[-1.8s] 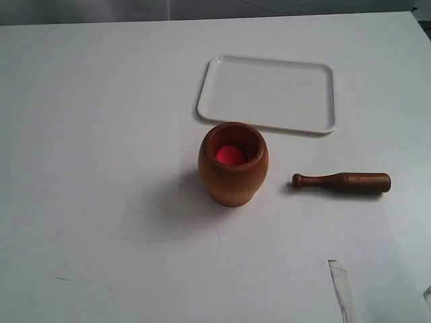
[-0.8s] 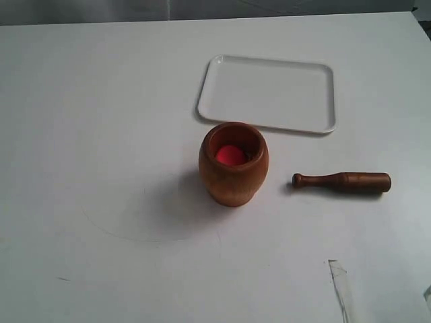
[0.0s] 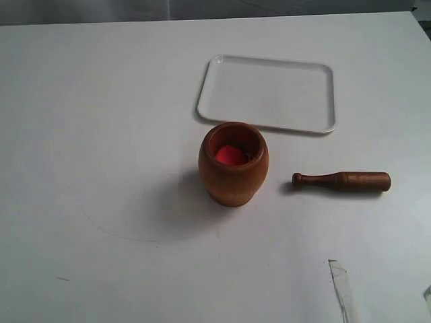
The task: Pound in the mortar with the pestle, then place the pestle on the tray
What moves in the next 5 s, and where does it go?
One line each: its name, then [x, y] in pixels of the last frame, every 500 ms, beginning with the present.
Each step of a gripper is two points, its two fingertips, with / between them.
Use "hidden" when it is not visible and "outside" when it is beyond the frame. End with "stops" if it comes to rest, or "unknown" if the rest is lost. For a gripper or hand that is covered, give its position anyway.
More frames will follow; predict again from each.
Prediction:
brown wooden pestle: [341, 181] [341, 181] [341, 181] [341, 181] [341, 181] [351, 177] [308, 46] [269, 74] [240, 126] [237, 75] [230, 96]
robot's right gripper: outside [320, 134]/[320, 134] [314, 165]/[314, 165] [316, 197]/[318, 161] [311, 200]/[312, 167] [315, 189]/[316, 177] outside [285, 36]/[303, 26] [227, 120]/[240, 112] [233, 12]/[252, 1] [211, 104]/[224, 94]

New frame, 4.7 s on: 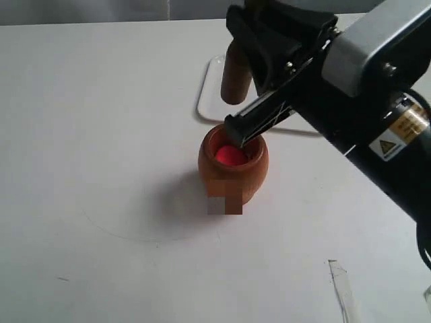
brown wooden pestle: [242, 52] [222, 125] [270, 13] [256, 30] [241, 46] [257, 39] [219, 128] [226, 73] [298, 31] [293, 55] [272, 98]
robot's right gripper: [231, 17]/[250, 5] [207, 109]/[220, 101] outside [209, 98]/[222, 86] [201, 80]/[215, 70] outside [201, 119]/[213, 109] [211, 40]/[228, 28] outside [263, 40]/[273, 33] [250, 91]/[258, 85]

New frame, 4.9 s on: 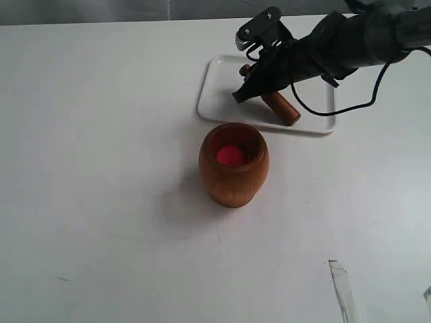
brown wooden pestle: [271, 96] [273, 103] [269, 108] [264, 112] [261, 116] stops
robot's right gripper: [248, 86]/[256, 80] [246, 70]/[262, 58] outside [381, 7]/[381, 7] [406, 92]/[406, 92] outside outside outside outside outside outside

